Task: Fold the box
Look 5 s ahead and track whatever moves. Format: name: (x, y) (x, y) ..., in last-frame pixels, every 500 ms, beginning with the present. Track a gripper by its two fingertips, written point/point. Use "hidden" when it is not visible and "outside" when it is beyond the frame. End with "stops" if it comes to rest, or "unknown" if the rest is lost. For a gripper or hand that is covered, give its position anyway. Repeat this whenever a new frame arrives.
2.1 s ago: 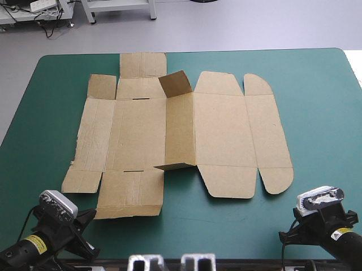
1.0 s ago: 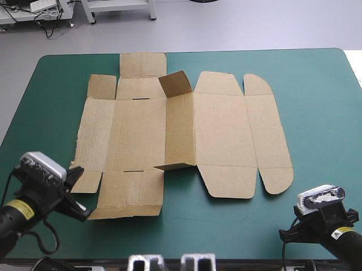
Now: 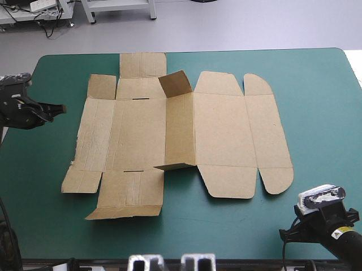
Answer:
brown cardboard box: (178, 135) (178, 135) (178, 135) (178, 135) (178, 135) (182, 138) (191, 146) (201, 154) (208, 161) (211, 169) (215, 176)
left gripper: (53, 116)/(51, 120) (53, 126)/(48, 129) (59, 133)/(52, 135) (73, 135)/(67, 138) (87, 136)/(83, 141) (106, 129)/(102, 134) (131, 109)/(129, 113) (156, 88)/(156, 92) (175, 81)/(176, 84) (185, 93)/(186, 96) (195, 104)/(195, 108)
right gripper: (295, 207)/(299, 206) (295, 207)/(299, 206) (296, 207)/(299, 206) (297, 207)/(300, 206) (298, 207)/(302, 207) (299, 208)/(302, 207) (297, 208)/(300, 208) (295, 209)/(299, 208) (298, 193)/(301, 192) (309, 152)/(311, 150) (319, 110)/(321, 108)

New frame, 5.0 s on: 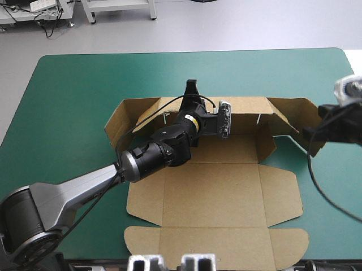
left gripper: (195, 104)/(195, 108) (196, 106)/(196, 109) (193, 105)/(193, 108) (193, 105)/(193, 108) (193, 105)/(193, 108) (193, 105)/(193, 108) (194, 105)/(194, 108) (194, 105)/(194, 108) (193, 103)/(194, 108) (190, 94)/(191, 100) (182, 74)/(185, 78)
right gripper: (319, 110)/(321, 107) (296, 70)/(297, 67) (285, 92)/(286, 89) (287, 106)/(288, 103) (282, 122)/(283, 120) (277, 139)/(278, 136) (265, 144)/(266, 141) (257, 138)/(257, 134) (255, 129)/(255, 125) (254, 122)/(255, 119) (253, 121)/(253, 118)

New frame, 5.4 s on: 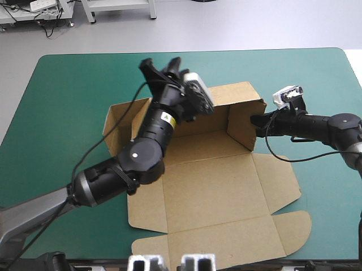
brown cardboard box: (207, 174) (204, 171) (202, 168) (199, 165) (199, 165) (199, 165) (199, 151) (196, 134) (187, 111) (184, 104) (184, 108)
left gripper: (176, 58)/(179, 59) (137, 72)/(140, 73) (98, 86)/(100, 87) (59, 99)/(61, 101) (54, 106)/(56, 108) (50, 113)/(52, 114) (43, 106)/(44, 108) (39, 99)/(40, 101) (40, 89)/(41, 91) (55, 80)/(56, 83) (79, 73)/(80, 76)
right gripper: (251, 120)/(252, 117) (247, 114)/(249, 113) (242, 108)/(247, 108) (238, 102)/(244, 103) (242, 99)/(249, 104) (245, 97)/(253, 105) (244, 93)/(249, 97) (250, 80)/(253, 80) (264, 52)/(268, 50) (265, 43)/(268, 41) (255, 48)/(259, 46)

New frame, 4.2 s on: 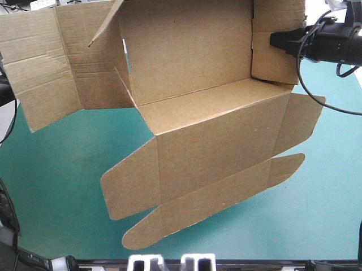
brown cardboard box: (184, 102) (184, 106) (186, 108) (191, 108) (192, 106) (189, 103) (187, 104) (176, 112) (158, 122) (162, 139) (175, 163)
left gripper: (41, 85)/(41, 88) (65, 78)/(65, 80) (87, 72)/(88, 75) (107, 67)/(108, 70) (119, 68)/(120, 71) (121, 76)/(121, 79) (123, 82)/(123, 85) (114, 81)/(115, 85) (101, 79)/(101, 84) (103, 89)/(102, 94) (120, 110)/(117, 113)
right gripper: (270, 41)/(274, 38) (261, 45)/(264, 43) (250, 48)/(254, 46) (238, 48)/(241, 47) (231, 49)/(234, 48) (231, 49)/(234, 48) (228, 53)/(231, 52) (214, 61)/(218, 60) (203, 71)/(207, 70) (207, 87)/(211, 86) (212, 102)/(217, 102)

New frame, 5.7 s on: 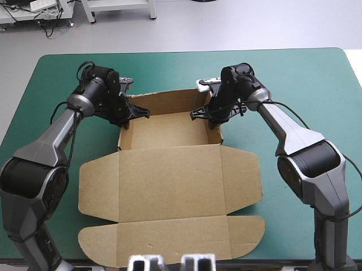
brown cardboard box: (171, 177) (169, 176) (168, 175) (169, 174) (169, 174) (169, 174) (174, 175) (261, 151) (287, 149) (289, 155) (291, 160)
left gripper: (128, 126)/(124, 128) (136, 124)/(133, 125) (141, 122)/(138, 123) (137, 112)/(135, 113) (114, 103)/(117, 103) (31, 174)/(35, 177) (3, 201)/(18, 207) (35, 206)/(48, 209) (49, 210)/(59, 212) (53, 214)/(62, 216) (57, 218)/(66, 220)
right gripper: (210, 126)/(214, 126) (206, 129)/(211, 126) (204, 127)/(212, 124) (210, 113)/(224, 112) (208, 99)/(222, 97) (210, 109)/(225, 107) (215, 114)/(221, 113) (314, 95)/(318, 94) (342, 92)/(347, 92) (341, 96)/(348, 95) (339, 100)/(348, 99)

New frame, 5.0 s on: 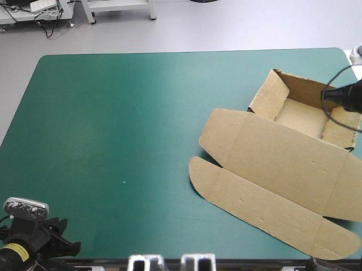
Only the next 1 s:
right gripper: (339, 100)/(348, 99) (306, 167)/(319, 164) (288, 191)/(303, 189)

